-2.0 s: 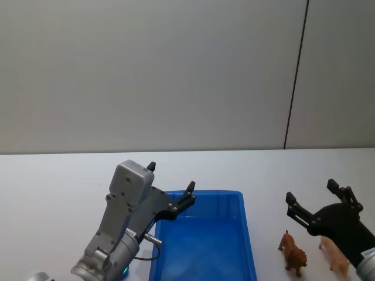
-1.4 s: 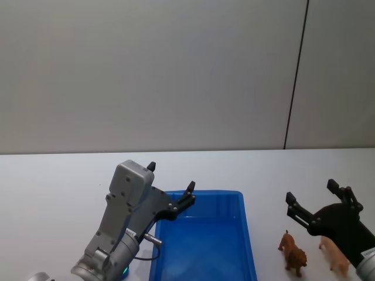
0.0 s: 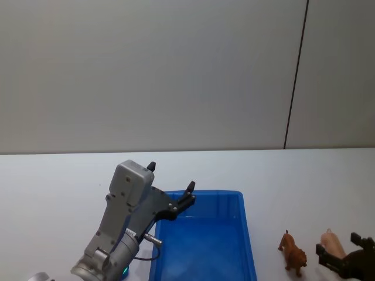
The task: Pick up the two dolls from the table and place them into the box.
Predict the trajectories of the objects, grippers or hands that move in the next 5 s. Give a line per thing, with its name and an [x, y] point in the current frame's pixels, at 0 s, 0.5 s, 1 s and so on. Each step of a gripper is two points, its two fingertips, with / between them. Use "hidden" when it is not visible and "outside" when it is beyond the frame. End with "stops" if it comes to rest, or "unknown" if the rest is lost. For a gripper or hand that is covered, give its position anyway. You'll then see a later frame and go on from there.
pink toy pig: [335, 252] [335, 252] [331, 249] [323, 220] [283, 202] [258, 206] [242, 222] [226, 239] [219, 246] stops
robot's right gripper: [317, 247]/[350, 236] [315, 257]/[342, 249] [322, 251]/[335, 247] [315, 223]/[327, 218] [281, 201]/[292, 195] [231, 205]/[241, 199] [209, 213]/[229, 199] [230, 216]/[257, 198] [257, 231]/[286, 214] [273, 247]/[303, 230] [278, 264]/[308, 249]

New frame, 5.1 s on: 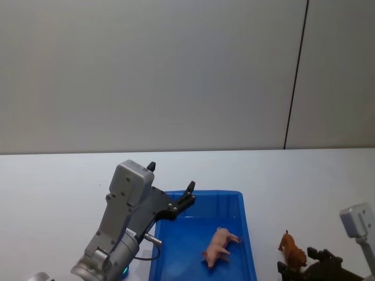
pink toy pig: [219, 246] [219, 246] [219, 246] [219, 246] [209, 240] [202, 237] stops
brown toy lion: [293, 253] [286, 240] [280, 226] [257, 205] [214, 246] [194, 274] stops
robot's left gripper: [152, 165]/[190, 183] [152, 165]/[190, 183] [152, 165]/[190, 183] [152, 165]/[190, 183] [152, 165]/[190, 183] [152, 165]/[190, 183] [152, 165]/[190, 183] [136, 172]/[174, 188] [100, 205]/[139, 216] [91, 235]/[129, 245] [94, 250]/[131, 260]
robot's right gripper: [279, 267]/[307, 252] [282, 263]/[298, 254] [278, 241]/[291, 233] [248, 216]/[260, 206] [215, 217]/[233, 201] [225, 218]/[251, 196] [254, 224]/[281, 202] [264, 226]/[291, 205] [266, 227]/[294, 205] stops

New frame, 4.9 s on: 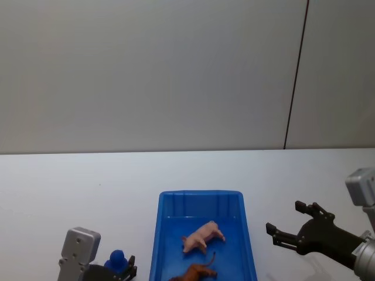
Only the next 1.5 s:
blue toy duck: [117, 266] [116, 262] [123, 248] [145, 218]
robot's left gripper: [93, 249]/[130, 259] [103, 254]/[128, 262] [110, 243]/[128, 248] [143, 209]/[157, 215]

